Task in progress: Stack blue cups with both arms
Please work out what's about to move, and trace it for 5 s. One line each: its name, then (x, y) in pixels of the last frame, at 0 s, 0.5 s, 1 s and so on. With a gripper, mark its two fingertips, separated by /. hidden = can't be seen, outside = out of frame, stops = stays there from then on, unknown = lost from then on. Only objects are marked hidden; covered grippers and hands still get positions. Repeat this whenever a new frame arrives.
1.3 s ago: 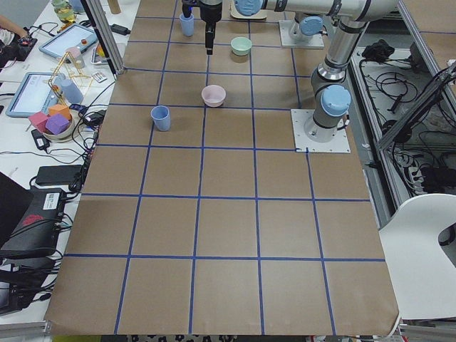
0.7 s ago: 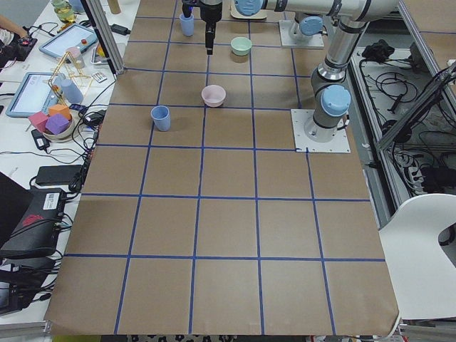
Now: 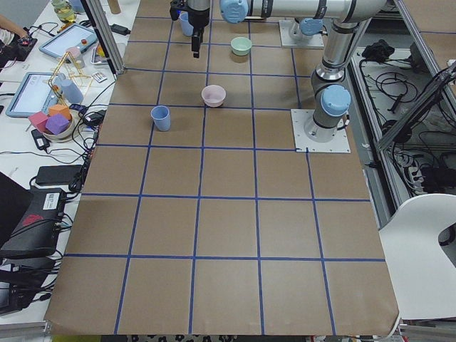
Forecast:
blue cup: (161, 118) (161, 118) (161, 118) (160, 117) (160, 111) (165, 87) (173, 77) (181, 70) (189, 63) stops
blue cup: (187, 24) (187, 24) (187, 24) (187, 24) (187, 24) hidden hidden hidden (190, 14) (191, 25) (193, 37)
right gripper: (196, 58)/(196, 54) (177, 84)/(177, 80) (158, 110)/(159, 105) (158, 111)/(159, 107) (160, 106)/(160, 103) (165, 81)/(165, 79) (179, 68)/(179, 65) (197, 57)/(196, 54) (214, 46)/(213, 43) stops
left gripper: outside outside outside outside (185, 13)/(185, 10) (186, 17)/(186, 14) (187, 15)/(187, 12) (188, 11)/(188, 8) (189, 8)/(189, 5) (191, 18)/(191, 15) (193, 31)/(193, 28)

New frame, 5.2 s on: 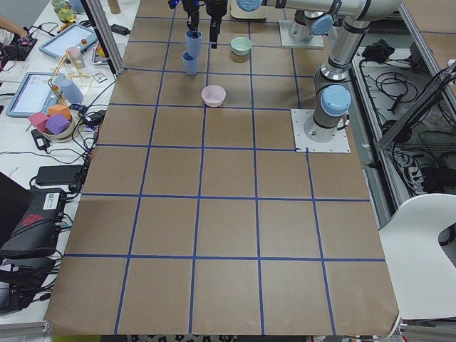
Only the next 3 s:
blue cup: (194, 43) (193, 45) (193, 46) (191, 46) (190, 47) (190, 50) (190, 54)

